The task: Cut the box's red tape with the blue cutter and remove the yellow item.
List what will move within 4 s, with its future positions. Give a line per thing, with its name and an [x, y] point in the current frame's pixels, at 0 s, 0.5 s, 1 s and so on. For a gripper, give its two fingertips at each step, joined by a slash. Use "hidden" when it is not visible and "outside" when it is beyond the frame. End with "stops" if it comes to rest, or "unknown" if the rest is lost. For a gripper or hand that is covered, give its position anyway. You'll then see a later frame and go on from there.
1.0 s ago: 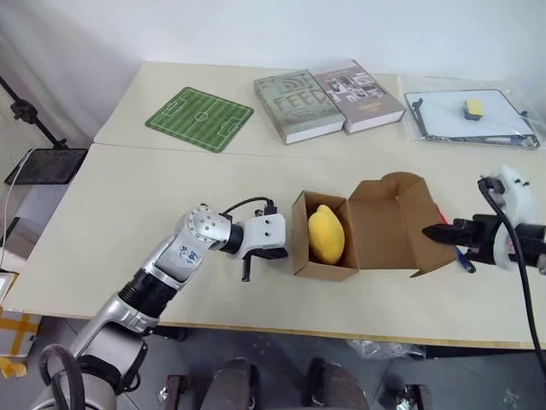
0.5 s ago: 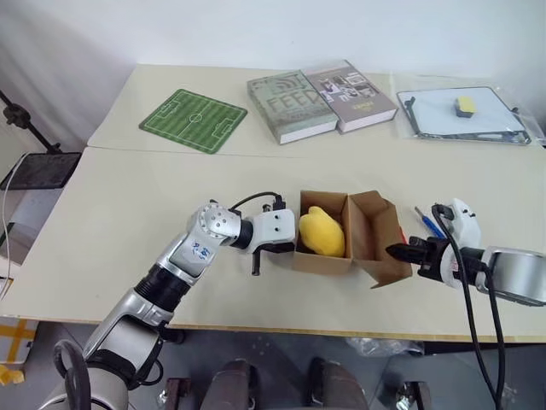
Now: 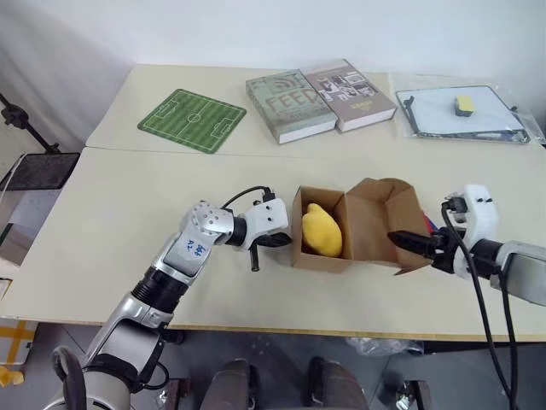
yellow lemon: [322, 231] [321, 232] [321, 233] [322, 233] [327, 219] [322, 168] [203, 190] [184, 194] [181, 193]
brown cardboard box: [357, 227] [361, 226] [363, 226] [364, 225] [366, 217] [359, 213] [357, 212] stops
left gripper: [292, 241]/[290, 236] [291, 217]/[283, 197] [311, 226]/[309, 197] [324, 235]/[327, 211] [328, 214]/[332, 196] [323, 163]/[319, 151] [203, 191]/[201, 181] [195, 190]/[167, 174] [275, 238]/[251, 204]
right gripper: [387, 236]/[389, 233] [423, 225]/[443, 209] [431, 242]/[455, 212] [418, 257]/[446, 220] [428, 262]/[457, 222] [446, 255]/[472, 215] [455, 235]/[467, 195] [445, 225]/[453, 189] [456, 257]/[467, 220]

